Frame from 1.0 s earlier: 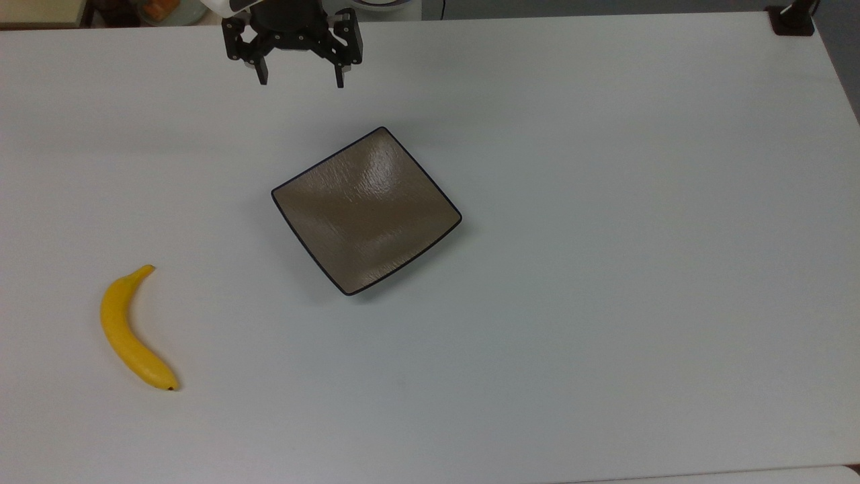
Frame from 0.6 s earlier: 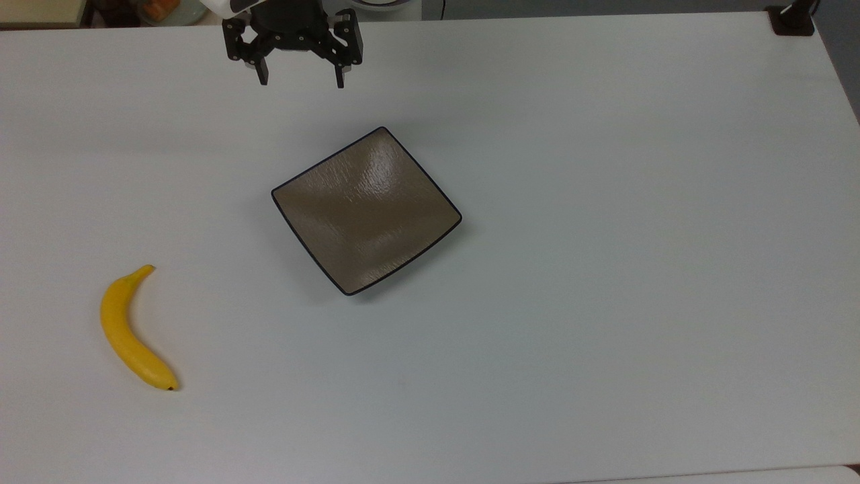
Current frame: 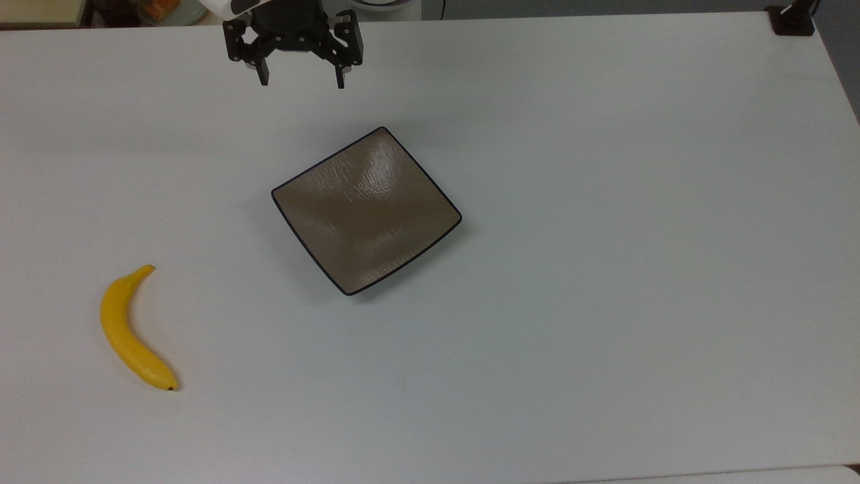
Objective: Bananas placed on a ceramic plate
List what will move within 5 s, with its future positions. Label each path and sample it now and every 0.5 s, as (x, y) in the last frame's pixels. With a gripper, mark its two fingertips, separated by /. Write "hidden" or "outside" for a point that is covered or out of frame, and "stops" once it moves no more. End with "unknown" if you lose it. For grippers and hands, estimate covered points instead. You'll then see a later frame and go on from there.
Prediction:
yellow banana: (128, 332) (128, 332) (128, 332) (128, 332) (128, 332) (128, 332) (128, 332) (128, 332) (128, 332) (129, 342) (135, 348)
gripper: (269, 82)/(337, 85) (255, 94)/(326, 94) (218, 93)/(291, 88) (151, 126)/(229, 126) (101, 201)/(178, 203) (68, 269)/(145, 273) (76, 315)/(149, 316) (87, 331)/(159, 332) (85, 329)/(154, 330) (107, 337)/(131, 337) (115, 342)/(139, 341)

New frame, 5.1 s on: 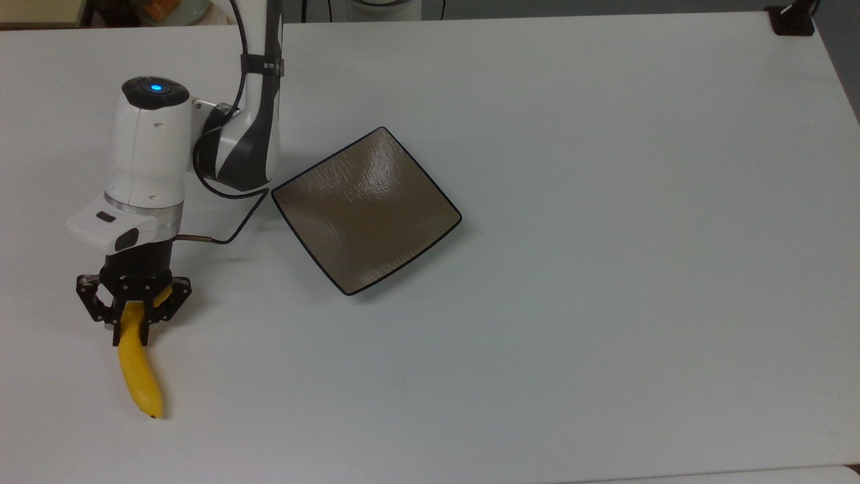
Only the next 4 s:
yellow banana: (137, 350) (121, 342) (143, 301) (206, 235) (292, 192) (345, 207) (367, 210) stops
gripper: (116, 343)/(140, 343) (94, 339)/(120, 340) (115, 293)/(140, 294) (188, 232)/(213, 231) (276, 177)/(299, 176) (288, 173)/(338, 172) (281, 158)/(347, 156) (274, 84)/(341, 84) (261, 86)/(331, 88)

